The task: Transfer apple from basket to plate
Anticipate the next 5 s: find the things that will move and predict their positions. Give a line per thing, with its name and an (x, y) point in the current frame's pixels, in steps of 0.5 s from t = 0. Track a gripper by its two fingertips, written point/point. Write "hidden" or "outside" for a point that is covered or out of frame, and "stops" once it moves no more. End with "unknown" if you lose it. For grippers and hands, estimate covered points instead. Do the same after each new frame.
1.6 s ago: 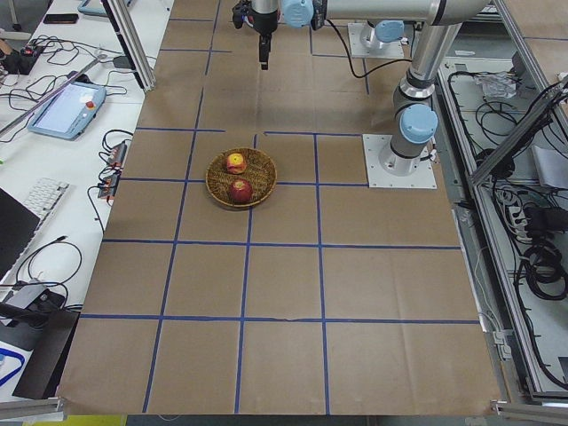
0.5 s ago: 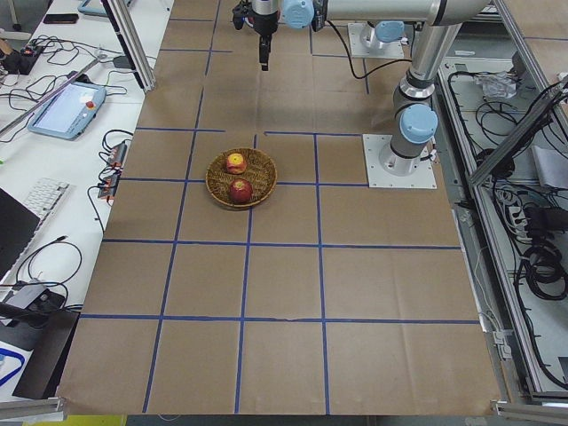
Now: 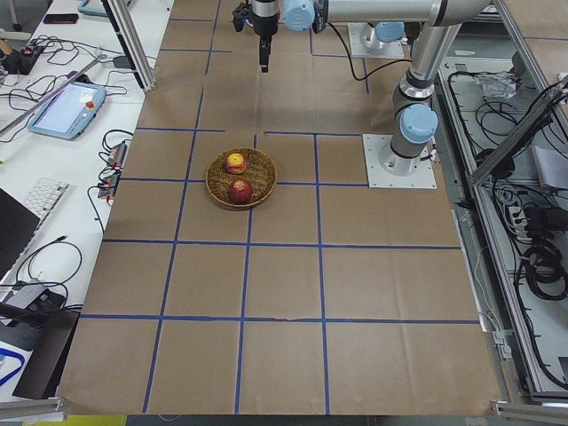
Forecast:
red-yellow apple: (235, 163) (235, 163) (235, 163) (235, 163) (235, 163) (235, 163) (235, 163) (235, 163) (234, 163) (231, 156) (229, 133)
robot's left gripper: (265, 72)/(268, 56) (265, 73)/(267, 57) (256, 95)/(259, 77) (239, 131)/(244, 112) (235, 160)/(238, 141) (230, 166)/(237, 149) (232, 172)/(242, 154) (231, 173)/(243, 158) (230, 172)/(240, 161) (224, 166)/(233, 157) (224, 142)/(231, 132)

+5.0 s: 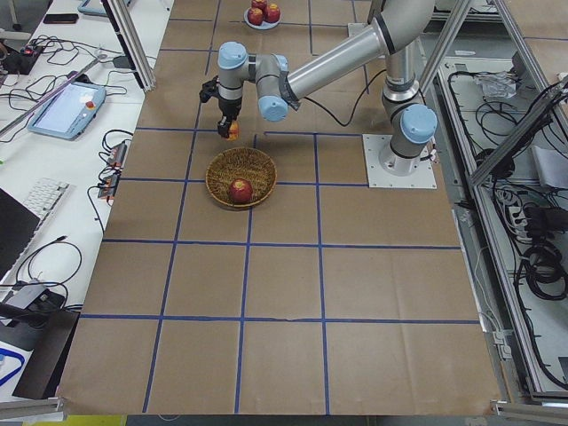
red-yellow apple: (229, 130) (248, 100) (258, 84) stops
robot's left gripper: (226, 139)/(231, 129) (245, 105)/(248, 96) (262, 90)/(263, 81) (260, 89)/(261, 80) (259, 90)/(261, 80) (247, 78)/(250, 63) (240, 73)/(244, 57) (263, 70)/(266, 53) (276, 65)/(278, 50) (280, 63)/(283, 48) (284, 65)/(287, 50)
robot's right gripper: outside outside outside outside outside outside outside outside (264, 19)/(266, 6) (255, 52)/(258, 38) (253, 74)/(256, 61)

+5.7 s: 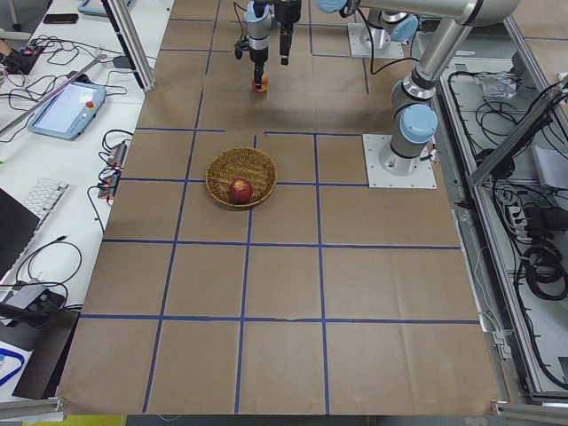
robot's right gripper: (259, 88)/(262, 75) (260, 89)/(262, 79) (253, 77)/(255, 69) (253, 30)/(254, 22) outside outside outside (264, 3)/outside outside outside outside

